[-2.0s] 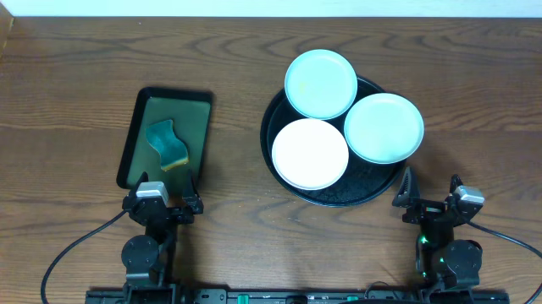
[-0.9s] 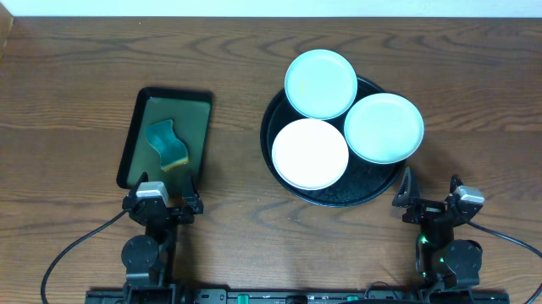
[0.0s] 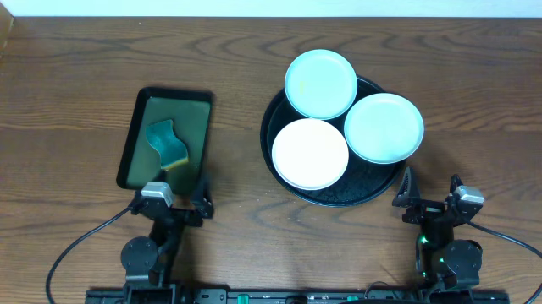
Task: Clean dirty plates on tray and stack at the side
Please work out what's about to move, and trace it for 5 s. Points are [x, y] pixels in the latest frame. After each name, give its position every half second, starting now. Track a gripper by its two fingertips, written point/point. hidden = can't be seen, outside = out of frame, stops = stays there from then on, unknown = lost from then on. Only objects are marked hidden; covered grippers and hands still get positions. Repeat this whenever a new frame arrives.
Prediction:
green and yellow sponge: [167, 144] [167, 144] [167, 144] [167, 144] [167, 144] [167, 145] [167, 147] [149, 117] [160, 135] [151, 122] [158, 140]
robot's left gripper: [166, 170]/[205, 173] [164, 159]/[202, 181] [146, 127]/[187, 117] [124, 114]/[163, 92] [143, 141]/[176, 121] [148, 157]/[181, 139] [169, 152]/[171, 151] [147, 120]/[150, 118] [157, 131]/[160, 130] [135, 103]/[138, 102] [161, 153]/[164, 151]

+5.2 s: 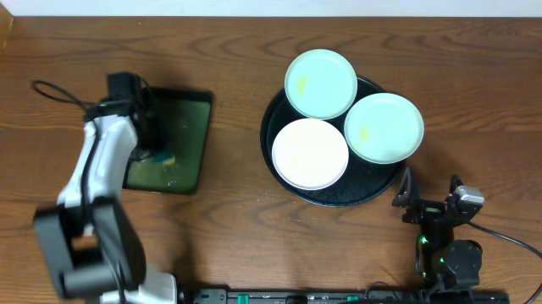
green and yellow sponge: [160, 147] [145, 118] [211, 108] [265, 115] [302, 145] [307, 149] [303, 148] [298, 152] stops
robot's left gripper: [157, 147]/[159, 145] [142, 117]/[145, 116] [212, 107]/[215, 106] [271, 111]/[274, 110] [302, 147]/[305, 147] [307, 152]/[312, 151] [299, 148]/[314, 144] [293, 151]/[307, 147] stops
robot's right gripper: [409, 169]/[451, 176] [415, 164]/[458, 171] [408, 164]/[457, 149] [352, 113]/[386, 96] [353, 123]/[388, 128] [343, 120]/[381, 121] [335, 117]/[365, 115] [324, 130]/[346, 124] [324, 130]/[346, 122] [318, 121]/[336, 112] [325, 134]/[337, 128]

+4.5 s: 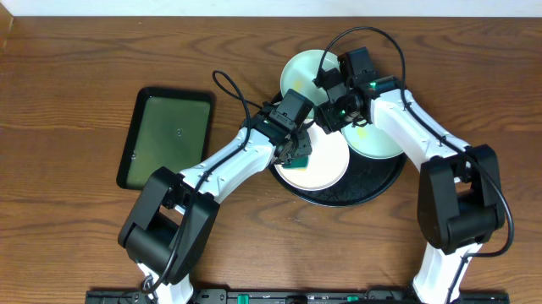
green and yellow sponge: [297, 151] [298, 151] [302, 150] [306, 150] [305, 150] [308, 151] [313, 154] [314, 154] [318, 158] hidden [305, 143]
pinkish white plate: [312, 155] [312, 155] [312, 155] [312, 155] [312, 155] [312, 155] [312, 155] [312, 155] [309, 152] [300, 146] [299, 144]
mint green plate: [317, 84] [317, 84] [317, 84] [317, 84] [317, 84] [317, 84] [317, 84] [317, 84] [321, 84] [333, 83] [335, 84]
mint green plate: [378, 123] [380, 124] [382, 125] [382, 125] [382, 125] [382, 125] [382, 125] [382, 125] [382, 130] [380, 143] [379, 145]
robot's left gripper: [290, 149]/[304, 145] [290, 149]/[304, 145] [292, 151]/[317, 143] [291, 151]/[308, 147] [296, 153]/[309, 150] [300, 151]/[302, 150] [300, 154]/[320, 151] [308, 154]/[310, 153] [314, 160]/[316, 160] [277, 153]/[278, 153] [298, 136]/[300, 135]
robot's right gripper: [317, 122]/[336, 113] [325, 135]/[337, 128] [327, 135]/[338, 130] [327, 135]/[338, 130] [327, 135]/[338, 130] [327, 135]/[338, 130] [327, 135]/[337, 130] [328, 134]/[336, 131] [332, 132]/[335, 131] stops

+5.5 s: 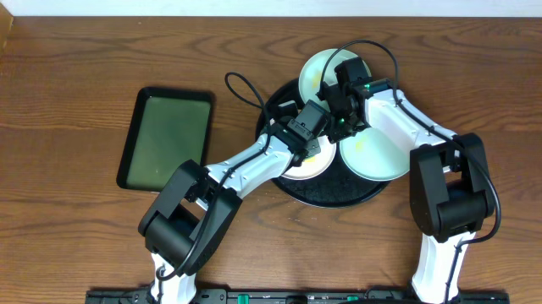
green and yellow sponge: [310, 144] hidden [293, 135] [298, 139] hidden [208, 116] [180, 124] [157, 133] [152, 136] stops
pinkish white plate: [299, 144] [295, 143] [296, 143] [296, 144] [296, 144] [302, 135] [308, 121] [310, 118] [309, 122] [303, 125] [303, 125]
robot's left gripper: [297, 144]/[299, 143] [261, 140]/[263, 139] [292, 132]/[294, 132] [279, 143]/[281, 143] [259, 130]/[261, 130] [225, 116]/[227, 115] [165, 127]/[166, 126] [141, 133]/[143, 131] stops
robot's right gripper: [332, 133]/[332, 133] [329, 135]/[329, 135] [329, 135]/[329, 135] [329, 135]/[329, 135] [328, 134]/[328, 134] [332, 114]/[332, 114] [333, 98]/[333, 98] [302, 81]/[302, 81] [297, 81]/[297, 81] [335, 95]/[360, 79] [332, 111]/[352, 103]

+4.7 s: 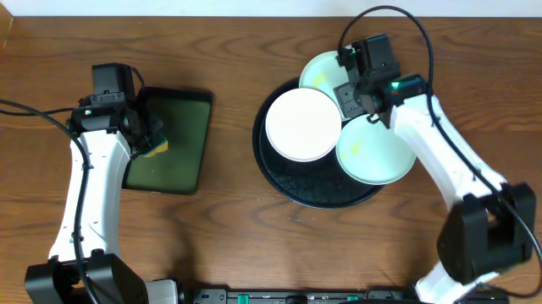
pinkish white plate: [303, 125] [303, 125] [303, 125] [303, 114] [302, 107] [302, 104] [324, 94] [392, 84] [438, 95] [438, 108] [438, 108]
robot's right gripper: [342, 98]/[368, 87] [332, 111]/[348, 105] [334, 115]/[339, 113] [335, 102]/[335, 102] [326, 85]/[326, 85] [305, 76]/[305, 76] [317, 77]/[317, 77] [440, 65]/[440, 65] [473, 105]/[481, 109] [449, 76]/[473, 88] [371, 70]/[394, 77]

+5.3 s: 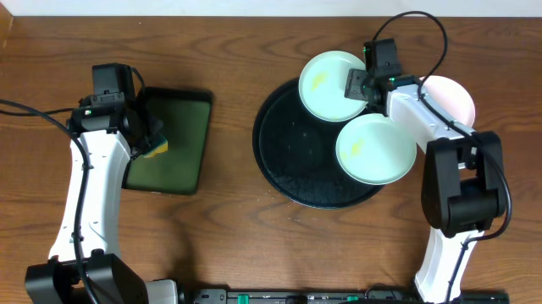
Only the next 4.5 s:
green and yellow sponge: [152, 137] [152, 137] [152, 137] [152, 137] [152, 137] [152, 137] [173, 129] [194, 121] [226, 118] [281, 127]
mint green plate: [335, 85] [335, 85] [335, 85] [335, 85] [335, 86] [334, 86] [323, 101] [312, 116] [302, 129] [299, 133]
robot's left gripper: [141, 135]/[143, 133] [141, 135]/[143, 133] [141, 135]/[143, 133] [141, 135]/[143, 133] [141, 135]/[143, 134] [141, 136]/[143, 134] [141, 135]/[143, 134] [162, 125]/[164, 124] [226, 116]/[228, 115] [283, 120]/[285, 120]
robot's right gripper: [354, 82]/[379, 86] [357, 84]/[380, 85] [357, 85]/[374, 85] [364, 82]/[381, 83] [361, 82]/[377, 82] [367, 83]/[367, 83] [363, 75]/[363, 75] [346, 104]/[346, 104] [332, 122]/[332, 122] [331, 122]/[331, 122]

